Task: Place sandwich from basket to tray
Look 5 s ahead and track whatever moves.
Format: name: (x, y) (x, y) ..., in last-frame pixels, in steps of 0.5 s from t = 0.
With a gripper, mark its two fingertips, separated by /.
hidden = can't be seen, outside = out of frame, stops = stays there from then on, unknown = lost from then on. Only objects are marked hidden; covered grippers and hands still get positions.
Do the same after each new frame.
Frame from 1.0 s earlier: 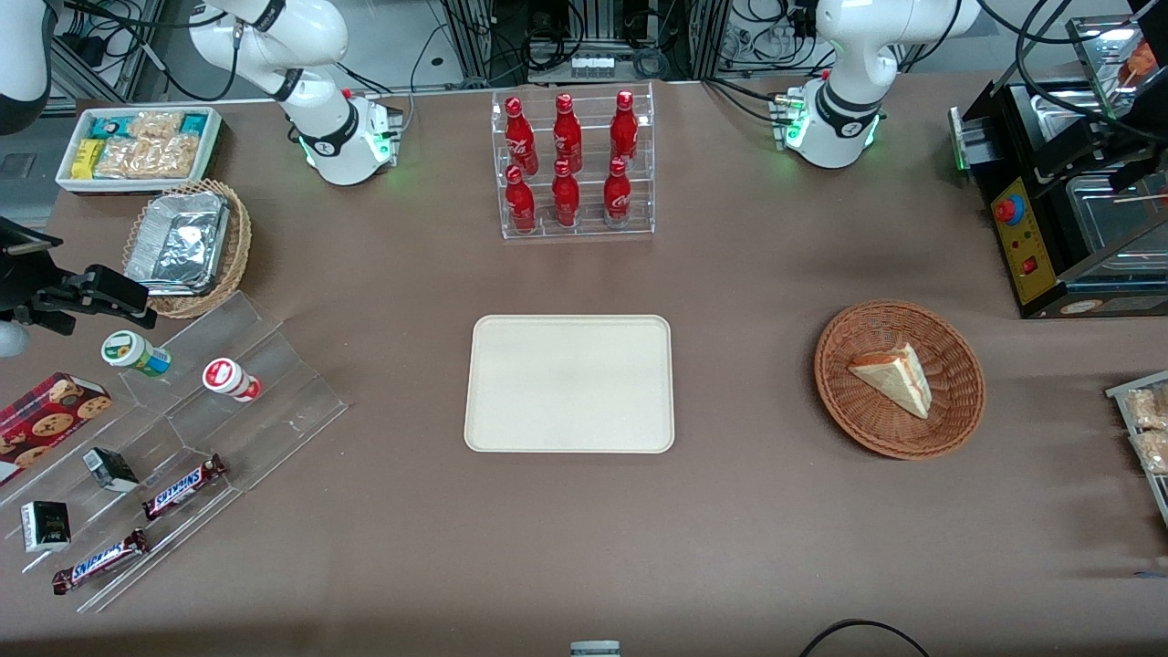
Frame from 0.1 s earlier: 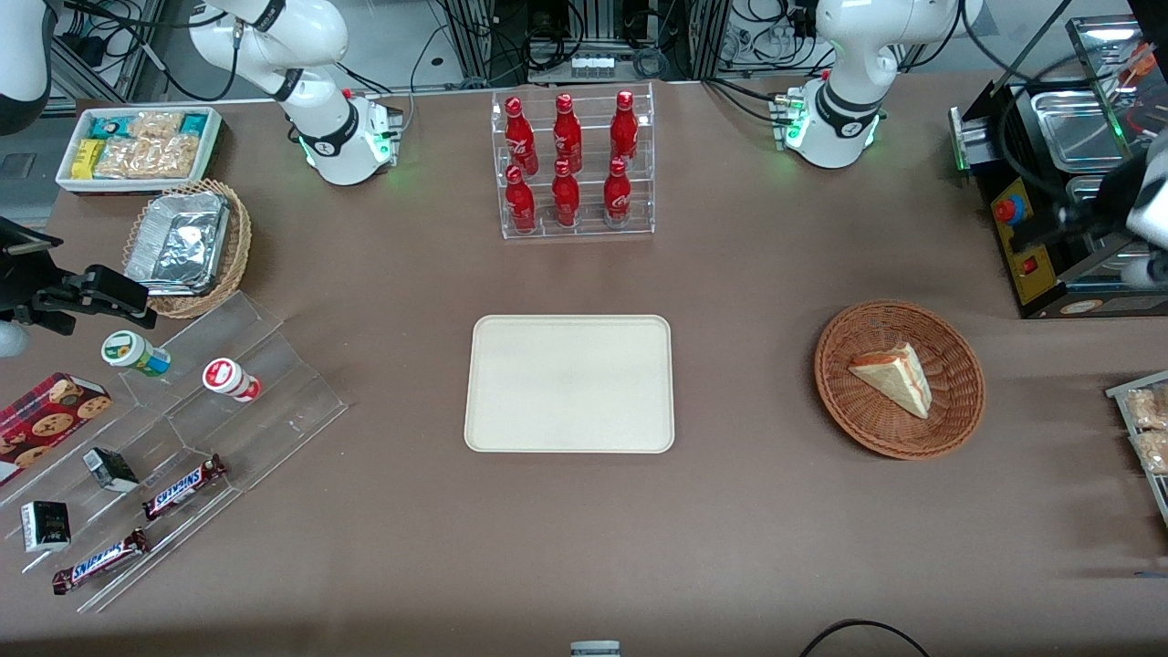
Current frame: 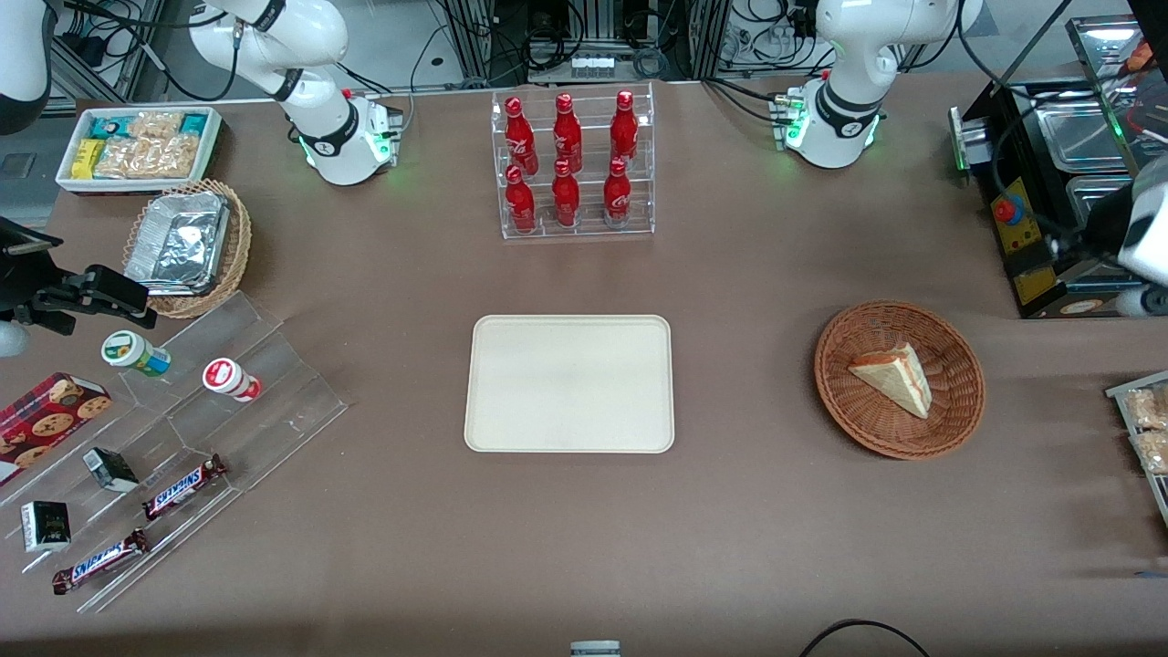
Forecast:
triangular sandwich: (894, 378) (894, 378) (894, 378) (894, 378) (894, 378) (894, 378) (881, 372) (865, 365) (779, 364) (692, 372) (637, 375)
gripper: (1011, 271)/(1079, 251) (967, 346)/(1003, 302) (927, 378)/(946, 333) (908, 392)/(925, 348) (893, 387)/(911, 345) (893, 373)/(902, 354) (906, 355)/(913, 343) (882, 350)/(888, 343) (785, 344)/(793, 339) (684, 343)/(693, 340) (634, 350)/(642, 348)

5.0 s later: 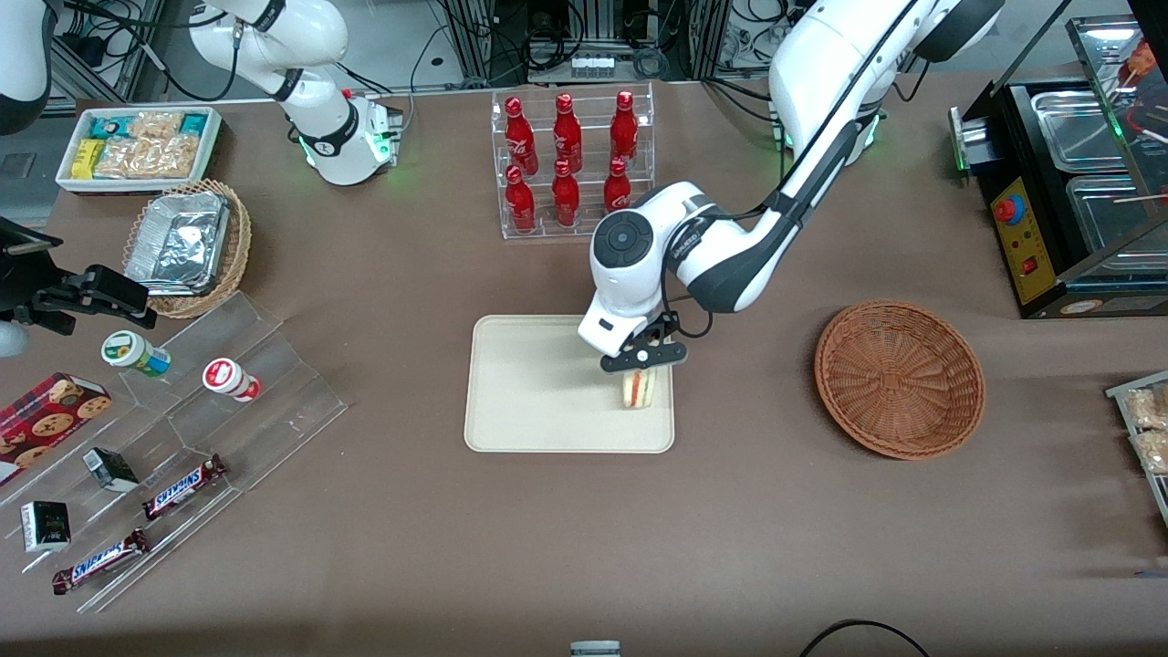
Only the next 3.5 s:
gripper: (636, 349)/(644, 348) (629, 362)/(637, 361) (624, 370)/(640, 368) (620, 372)/(670, 353) (710, 344)/(764, 309) (809, 288)/(872, 256) (910, 221)/(982, 200) (958, 159)/(1032, 148)

